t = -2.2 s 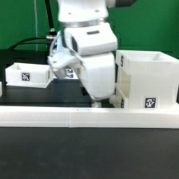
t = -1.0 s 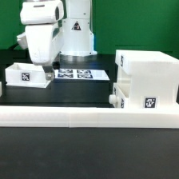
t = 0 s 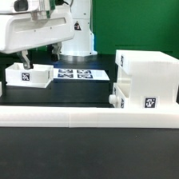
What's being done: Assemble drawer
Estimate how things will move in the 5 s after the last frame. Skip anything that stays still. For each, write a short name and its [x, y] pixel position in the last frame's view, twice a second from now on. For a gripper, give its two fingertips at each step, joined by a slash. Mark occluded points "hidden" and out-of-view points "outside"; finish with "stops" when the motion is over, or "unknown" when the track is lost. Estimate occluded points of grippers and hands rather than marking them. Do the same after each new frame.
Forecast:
small white drawer with knob: [29, 75] [29, 75] [29, 75] [29, 75] [29, 75] [29, 75] [30, 75] [32, 76] [33, 76] [51, 74] [55, 71]
gripper: [30, 68]/[52, 62] [30, 67]/[55, 62] [27, 63]/[53, 61] [27, 64]/[53, 63] [32, 70]/[57, 70] [31, 71]/[56, 70] [34, 76]/[57, 76] [39, 79]/[54, 79] [49, 79]/[51, 79] [67, 77]/[68, 77] [73, 71]/[75, 71]

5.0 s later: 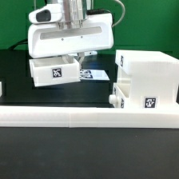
small white drawer with knob: [55, 71] [55, 74] [61, 76] [72, 75] [79, 75] [85, 75] [90, 77] [93, 79] [99, 78] [102, 79] [102, 80]
gripper: [73, 71]/[75, 71] [71, 73]/[73, 73] [70, 74]/[71, 73] [68, 73]/[69, 73] [69, 73]/[69, 73] [79, 74]/[79, 73] [78, 74]/[78, 74] [84, 76]/[84, 75] [86, 76]/[86, 76] [90, 76]/[89, 76] [90, 77]/[89, 77]

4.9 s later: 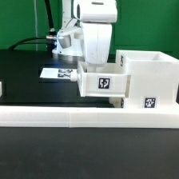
small white drawer with knob: [102, 79] [101, 81] [101, 80] [102, 80] [104, 80] [106, 80] [106, 80] [107, 80] [109, 80] [114, 81] [111, 81]
gripper: [90, 77]/[90, 76] [89, 78]/[88, 77] [89, 78]/[89, 77] [89, 77]/[89, 76] [92, 77]/[91, 76] [93, 78]/[93, 77] [93, 78]/[93, 77] [93, 78]/[93, 77] [94, 78]/[94, 77] [99, 79]/[99, 78] [99, 79]/[98, 78]

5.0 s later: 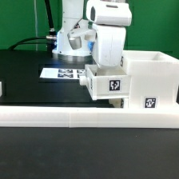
small white drawer with knob: [111, 81] [111, 81] [111, 81] [111, 81] [111, 81] [111, 81] [111, 81] [113, 81] [119, 81] [125, 81] [130, 80]
gripper: [99, 79]/[98, 78] [98, 77]/[94, 68] [89, 58]/[85, 51] [75, 64]/[72, 56] [61, 73]/[56, 63] [73, 78]/[68, 67] [78, 82]/[72, 71] [82, 85]/[76, 75] [96, 86]/[93, 75] [97, 86]/[94, 73] [105, 87]/[99, 75]

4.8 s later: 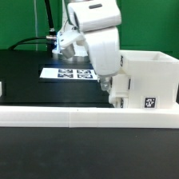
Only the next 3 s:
small white drawer with knob: [129, 81] [131, 80] [133, 80] [133, 80] [135, 80] [140, 80] [141, 80]
gripper: [105, 87]/[98, 75] [105, 88]/[99, 76] [110, 90]/[103, 79] [107, 91]/[101, 80] [111, 85]/[103, 76] [119, 89]/[113, 80] [110, 89]/[106, 80]

